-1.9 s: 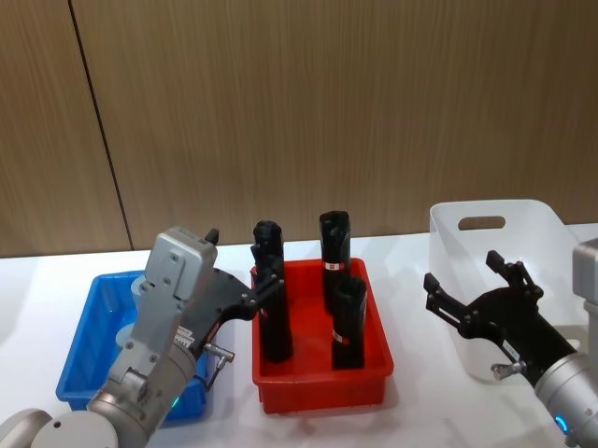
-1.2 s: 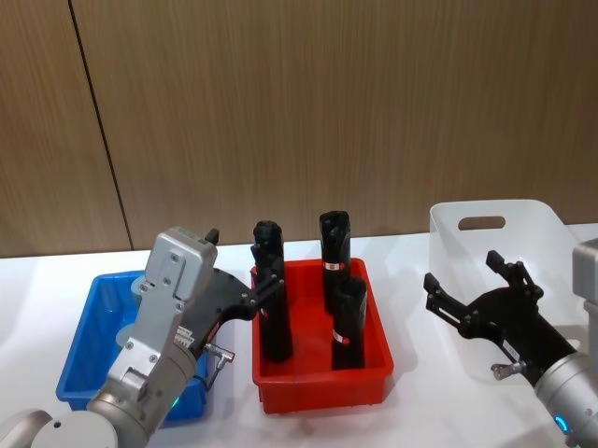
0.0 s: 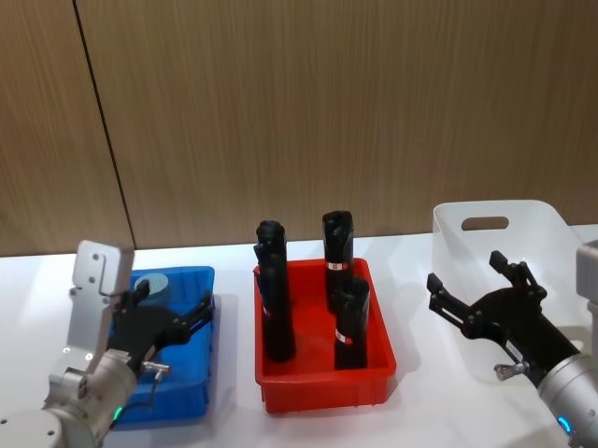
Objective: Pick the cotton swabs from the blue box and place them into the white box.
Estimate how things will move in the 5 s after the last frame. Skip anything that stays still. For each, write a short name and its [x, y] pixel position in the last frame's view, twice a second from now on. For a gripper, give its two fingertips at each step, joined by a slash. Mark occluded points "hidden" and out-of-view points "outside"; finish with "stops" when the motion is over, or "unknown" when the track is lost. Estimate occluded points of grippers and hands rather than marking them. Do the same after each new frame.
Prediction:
blue-lidded cotton swab jar: hidden [139, 353] [139, 353] [139, 353] [140, 352] [142, 352] [146, 351] [145, 337] [151, 317] [181, 297] [222, 291]
robot's left gripper: [144, 291]/[201, 302] [117, 323]/[174, 327] [110, 343]/[166, 342] [104, 351]/[160, 348] [100, 351]/[156, 350] [109, 343]/[163, 345] [129, 337]/[164, 340] [126, 328]/[162, 330] [131, 299]/[167, 305] [162, 275]/[197, 287] [204, 264]/[235, 283]

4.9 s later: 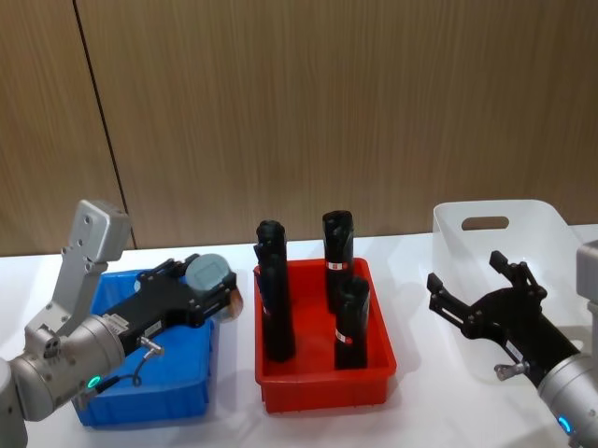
blue-lidded cotton swab jar: [214, 288] [254, 299] [293, 310] [318, 317] [327, 319] stops
robot's left gripper: [194, 266]/[227, 283] [240, 267]/[267, 291] [284, 277]/[306, 308] [313, 283]/[330, 318] [321, 285]/[337, 321] stops
robot's right gripper: [430, 276]/[490, 254] [430, 276]/[490, 254] [430, 276]/[490, 254] [429, 276]/[489, 254] [420, 286]/[477, 258] [410, 306]/[459, 268] [391, 333]/[429, 285] [361, 352]/[393, 299] [338, 358]/[368, 303] [324, 357]/[353, 301] [314, 354]/[340, 303]

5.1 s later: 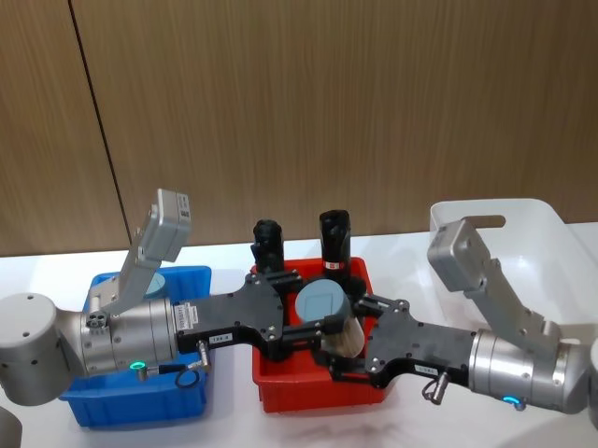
blue-lidded cotton swab jar: [330, 319] [326, 320] [338, 313] [389, 283] [442, 253] [499, 234] [518, 259] [525, 334] stops
robot's left gripper: [324, 286]/[339, 322] [322, 282]/[341, 326] [319, 278]/[342, 332] [319, 278]/[342, 332] [319, 278]/[342, 332] [319, 278]/[342, 332] [319, 278]/[342, 332] [319, 278]/[342, 332] [317, 275]/[342, 328] [307, 267]/[341, 316] [291, 259]/[333, 304]
robot's right gripper: [313, 352]/[338, 305] [311, 348]/[329, 311] [315, 344]/[334, 307] [355, 314]/[378, 282] [424, 271]/[451, 247] [484, 247]/[513, 231] [497, 253]/[529, 239] [491, 252]/[537, 234] [484, 254]/[531, 235] [460, 264]/[510, 244] [442, 272]/[495, 250]

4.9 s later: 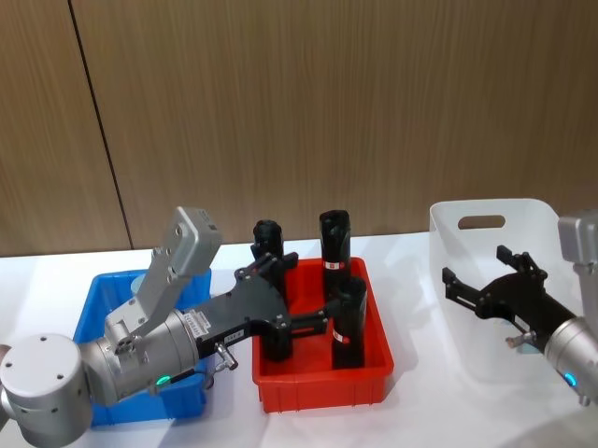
robot's left gripper: [295, 261]/[335, 307] [277, 254]/[324, 294] [256, 246]/[309, 283] [231, 241]/[289, 272] [216, 238]/[276, 266] stops
robot's right gripper: [446, 270]/[499, 249] [433, 275]/[490, 253] [430, 276]/[490, 254] [430, 276]/[490, 254] [430, 276]/[490, 254] [420, 286]/[478, 262] [396, 307]/[448, 278] [371, 325]/[416, 295] [351, 331]/[393, 303] [336, 324]/[376, 296] [325, 317]/[364, 290]

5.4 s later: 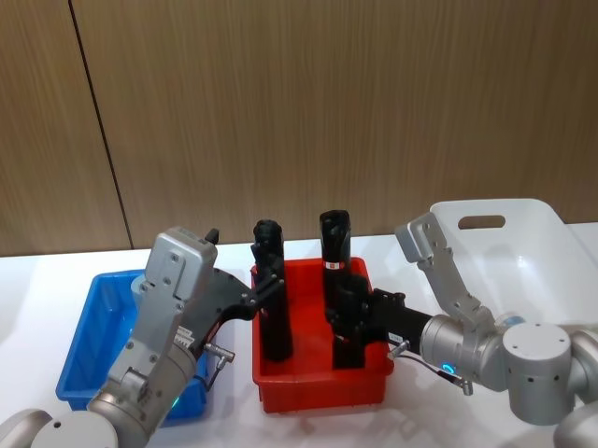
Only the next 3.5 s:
black garbage bag roll: [349, 323] [363, 295] [377, 267] [440, 212] [494, 195] [512, 212] [514, 254] [503, 277]
robot's right gripper: [327, 311]/[353, 293] [330, 298]/[349, 285] [358, 242]/[376, 232] [426, 184]/[446, 175] [485, 165]/[506, 157] [502, 185]/[523, 178] [491, 199]/[529, 187] [481, 199]/[533, 182]

